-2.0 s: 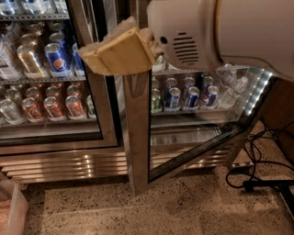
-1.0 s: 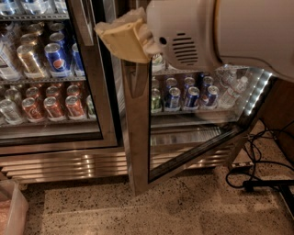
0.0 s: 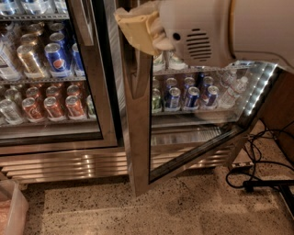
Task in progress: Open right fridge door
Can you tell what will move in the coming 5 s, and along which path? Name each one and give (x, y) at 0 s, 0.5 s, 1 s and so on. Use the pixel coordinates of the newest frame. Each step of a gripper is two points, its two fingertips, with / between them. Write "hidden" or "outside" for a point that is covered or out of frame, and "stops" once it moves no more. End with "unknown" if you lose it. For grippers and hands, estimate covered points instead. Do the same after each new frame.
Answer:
glass fridge door with steel frame: (194, 84) (195, 84) (195, 84) (197, 85) (198, 86) (199, 87) (199, 87) (198, 87) (196, 84) (197, 85) (200, 87)
robot gripper with yellow fingers: (115, 15)/(121, 10) (122, 14)/(128, 9) (127, 13)/(133, 8) (130, 13)/(136, 9) (133, 14)/(139, 10) (136, 16)/(142, 11) (136, 16)/(142, 11) (129, 26)/(145, 16) (112, 53)/(154, 31) (105, 61)/(153, 33) (107, 63)/(157, 32)

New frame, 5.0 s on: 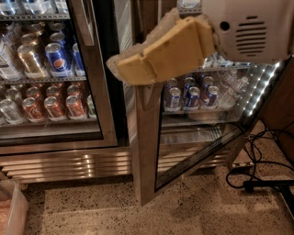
robot gripper with yellow fingers: (107, 63)/(157, 32) (105, 61)/(156, 30) (99, 56)/(152, 24) stops

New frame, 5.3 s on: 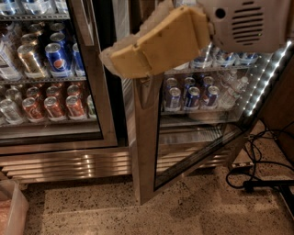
robot gripper with yellow fingers: (100, 56)/(153, 24) (100, 56)/(153, 24) (100, 56)/(153, 24) (100, 56)/(153, 24) (100, 56)/(153, 24) (100, 56)/(153, 24) (101, 50)/(151, 23) (105, 38)/(147, 21) (108, 32)/(146, 19) (108, 35)/(147, 19) (104, 43)/(149, 21)

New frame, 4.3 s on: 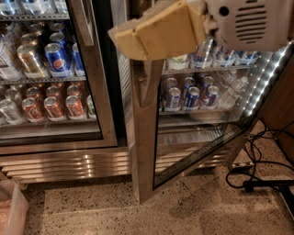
robot gripper with yellow fingers: (109, 32)/(146, 19) (105, 41)/(148, 21) (101, 49)/(150, 23) (99, 55)/(151, 24) stops

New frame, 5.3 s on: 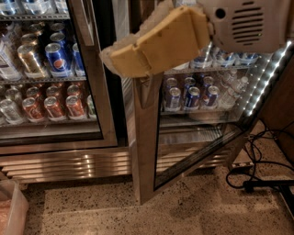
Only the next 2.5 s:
glass fridge door with steel frame: (199, 87) (198, 86) (202, 89) (210, 94) (228, 107) (241, 117)
robot gripper with yellow fingers: (100, 54)/(152, 24) (112, 121)/(171, 45) (164, 154)/(197, 106) (213, 163)/(219, 160) outside outside

